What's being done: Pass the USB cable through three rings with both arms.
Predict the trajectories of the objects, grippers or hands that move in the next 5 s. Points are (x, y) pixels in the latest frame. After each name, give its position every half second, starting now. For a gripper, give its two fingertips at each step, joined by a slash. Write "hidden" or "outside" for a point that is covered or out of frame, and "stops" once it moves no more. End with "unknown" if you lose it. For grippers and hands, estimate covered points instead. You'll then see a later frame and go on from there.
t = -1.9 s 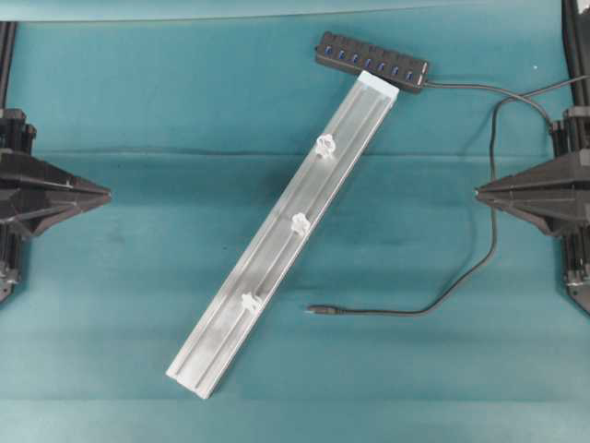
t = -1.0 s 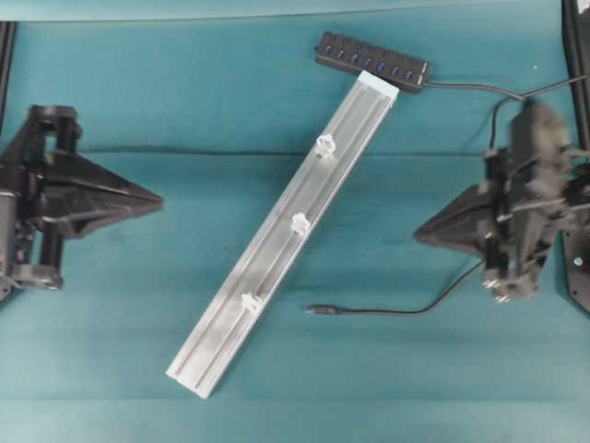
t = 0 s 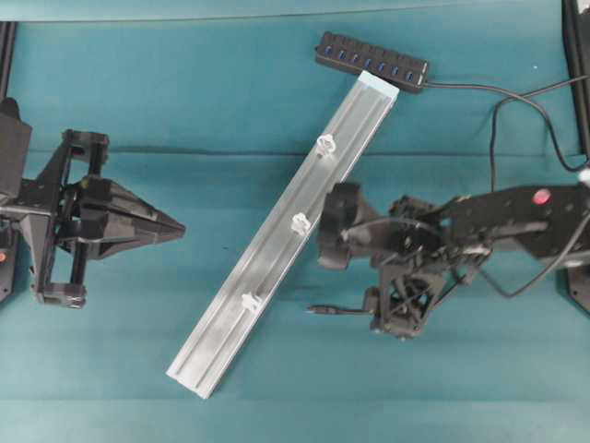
black USB cable: (489, 235) (489, 235) (489, 235) (489, 235) (489, 235) (489, 235) (492, 233) (495, 231) (495, 198) (487, 147) (487, 103)
robot's left gripper: (178, 230)/(178, 230) (169, 229)/(169, 229) (153, 226)/(153, 226) (135, 217)/(135, 217) (132, 216)/(132, 216) (131, 216)/(131, 216) (130, 216)/(130, 216) (130, 216)/(130, 216) (129, 215)/(129, 215) (130, 211)/(130, 211) (136, 172)/(135, 184)
robot's right gripper: (366, 312)/(375, 260) (349, 331)/(355, 280) (349, 337)/(349, 286) (353, 335)/(354, 285) (353, 335)/(354, 292) (357, 333)/(358, 307) (361, 325)/(361, 315) (368, 326)/(369, 316) (380, 273)/(380, 262) (410, 176)/(409, 164) (414, 65)/(411, 54)

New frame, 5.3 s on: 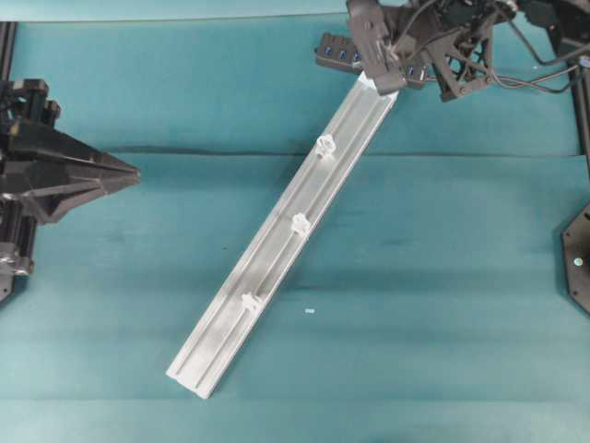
black USB cable: (489, 79) (479, 78) (470, 78) (470, 79) (475, 78) (475, 77) (474, 77) (469, 78) (462, 79) (457, 79) (456, 79)
robot's left gripper: (128, 165)/(126, 178) (151, 169)/(150, 181) (192, 157)/(190, 205) (221, 143)/(227, 206) (223, 141)/(229, 203) (223, 141)/(229, 203) (219, 139)/(224, 202) stops
robot's right gripper: (411, 52)/(407, 41) (391, 78)/(386, 68) (382, 85)/(376, 76) (383, 101)/(378, 93) (391, 84)/(387, 74) (386, 98)/(381, 89) (389, 92)/(383, 83) (380, 109)/(374, 101) (369, 123)/(363, 114) (350, 118)/(345, 110) (355, 121)/(349, 113)

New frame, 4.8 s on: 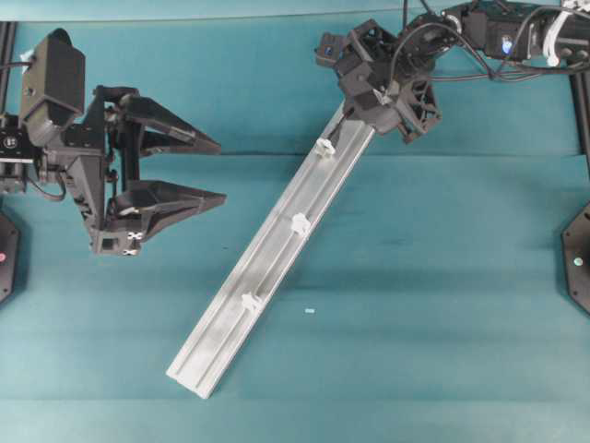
black USB cable: (456, 79) (456, 79) (449, 80) (447, 80) (445, 80) stops
robot's left gripper: (218, 139)/(223, 201) (217, 141)/(222, 203) (216, 142)/(221, 204) (222, 145)/(228, 205) (236, 118)/(254, 167) (272, 131)/(291, 176) (294, 133)/(316, 172) (309, 132)/(332, 166) (318, 157)/(323, 165) stops
robot's right gripper: (352, 121)/(346, 112) (349, 119)/(343, 111) (346, 134)/(340, 126) (344, 135)/(338, 127) (339, 136)/(333, 129) (337, 138)/(332, 130) (337, 138)/(332, 130) (337, 138)/(332, 131) (337, 138)/(332, 130) (336, 136)/(331, 128) (345, 151)/(332, 122)

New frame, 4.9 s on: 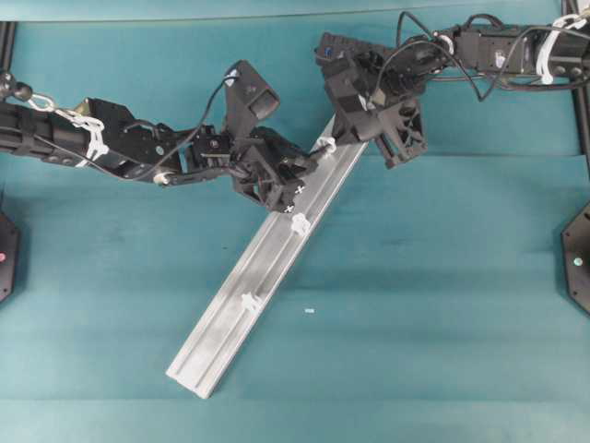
black USB cable: (444, 78) (439, 70) (431, 62) (423, 54) (419, 51) (418, 51) (415, 51) (413, 51) (412, 51) (410, 54) (408, 56)
robot's left gripper: (317, 158)/(321, 162) (317, 160)/(321, 164) (312, 170)/(316, 172) (313, 174)/(317, 176) (312, 181)/(316, 183) (311, 182)/(316, 184) (310, 183)/(316, 186) (278, 177)/(309, 196) (238, 189)/(265, 215) (226, 199)/(245, 241) (221, 208)/(237, 252)
robot's right gripper: (342, 145)/(334, 128) (348, 149)/(333, 98) (337, 186)/(322, 133) (335, 184)/(320, 135) (332, 179)/(316, 138) (324, 172)/(319, 162) (322, 173)/(317, 163) (322, 173)/(317, 165) (329, 179)/(324, 172) (333, 190)/(328, 183) (331, 198)/(325, 192)

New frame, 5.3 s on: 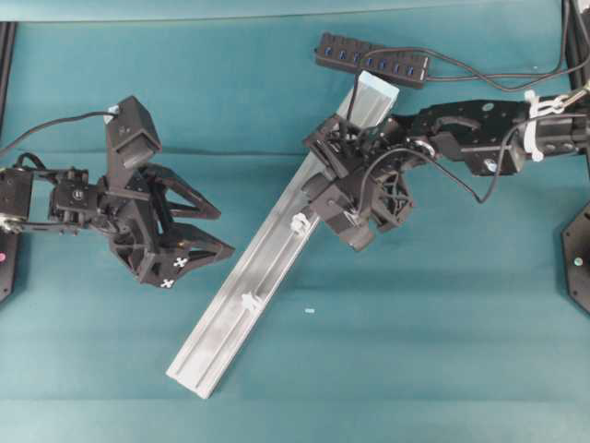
black USB cable: (407, 57) (403, 59) (401, 60) (401, 60) (401, 60) (401, 60) (401, 60) (401, 60) (399, 62) (397, 67) (395, 76)
robot's left gripper: (220, 208)/(236, 252) (217, 209)/(233, 253) (234, 211)/(250, 254) (259, 190)/(280, 226) (278, 197)/(300, 232) (286, 205)/(308, 240) (295, 216)/(304, 231) (296, 225)/(301, 233) (295, 231)/(300, 239) (289, 235)/(292, 238) (282, 245)/(286, 248)
robot's right gripper: (325, 199)/(319, 192) (320, 213)/(313, 206) (313, 212)/(307, 205) (312, 211)/(307, 204) (311, 210)/(306, 203) (311, 210)/(306, 202) (311, 209)/(306, 202) (312, 211)/(307, 204) (319, 220)/(305, 202) (324, 222)/(298, 172) (318, 239)/(293, 187)

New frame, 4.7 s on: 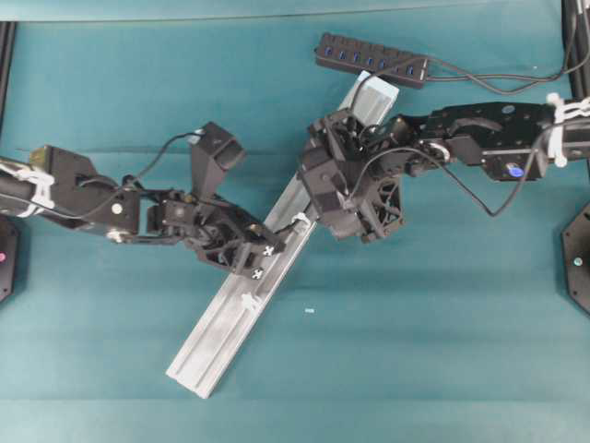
black USB cable: (396, 68) (395, 80) (393, 90) (391, 91) (391, 92) (389, 94) (385, 99) (383, 102) (382, 113) (381, 123) (378, 127)
robot's left gripper: (283, 239)/(287, 242) (282, 244)/(285, 247) (281, 259)/(284, 262) (275, 261)/(278, 264) (272, 259)/(275, 263) (242, 250)/(268, 279) (191, 255)/(211, 286) (167, 250)/(184, 282) (164, 248)/(180, 280) (163, 250)/(178, 283) (164, 257)/(179, 291)
robot's right gripper: (321, 221)/(297, 169) (311, 249)/(285, 198) (304, 259)/(278, 211) (293, 240)/(289, 232) (290, 239)/(286, 232) (287, 245)/(282, 238) (287, 251)/(281, 245) (289, 253)/(283, 248) (285, 263)/(278, 258) (271, 271)/(264, 265) (269, 277)/(262, 272)

